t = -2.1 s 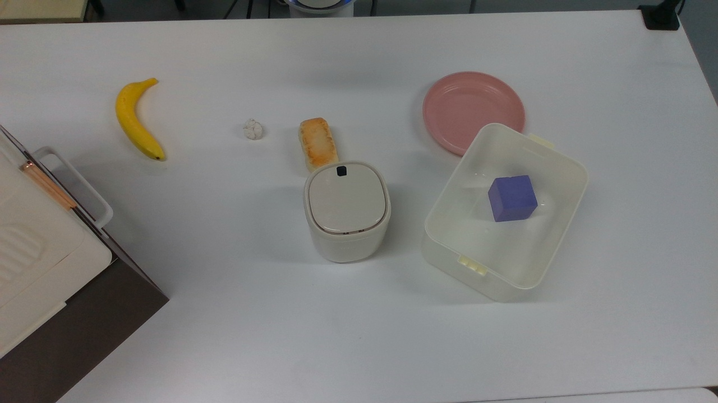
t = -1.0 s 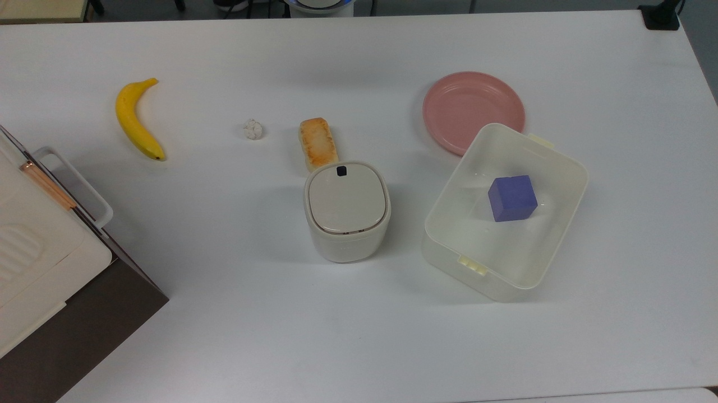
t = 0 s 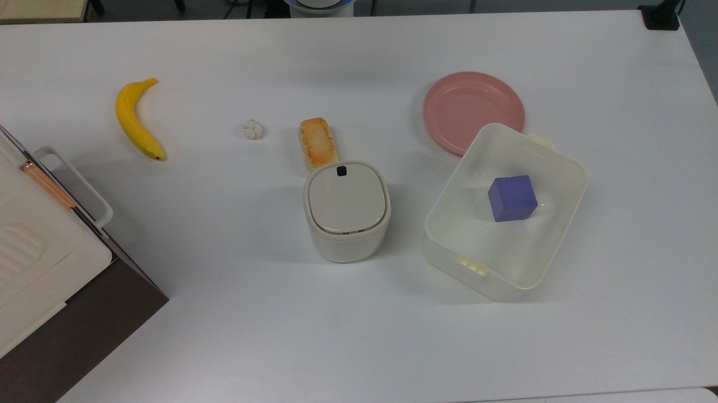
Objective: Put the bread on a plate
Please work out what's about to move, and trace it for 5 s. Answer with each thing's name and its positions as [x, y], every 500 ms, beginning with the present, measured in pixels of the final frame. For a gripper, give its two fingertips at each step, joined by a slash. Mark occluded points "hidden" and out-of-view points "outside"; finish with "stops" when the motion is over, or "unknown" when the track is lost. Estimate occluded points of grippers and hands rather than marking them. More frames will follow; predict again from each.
black two-finger gripper: outside outside outside outside outside outside [265, 64]/[329, 66] [280, 102]/[337, 101] [293, 126]/[344, 122] [294, 137]/[340, 132] [307, 140]/[337, 135]

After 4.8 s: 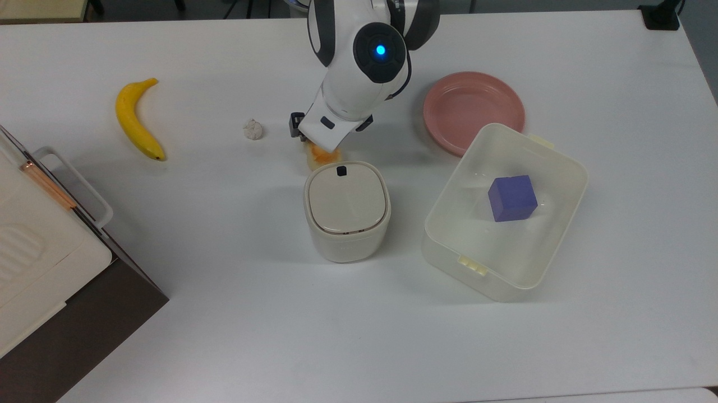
toasted bread piece: [322, 146] [327, 143] [379, 113] [445, 83] [447, 86] [466, 92] [475, 95] stops
black two-finger gripper: [303, 141]/[340, 135] [313, 138]/[333, 134] [364, 96]/[375, 101] [432, 63]/[438, 75] [437, 61]/[441, 73] [418, 71]/[453, 76] [331, 48]/[390, 57] outside outside outside outside

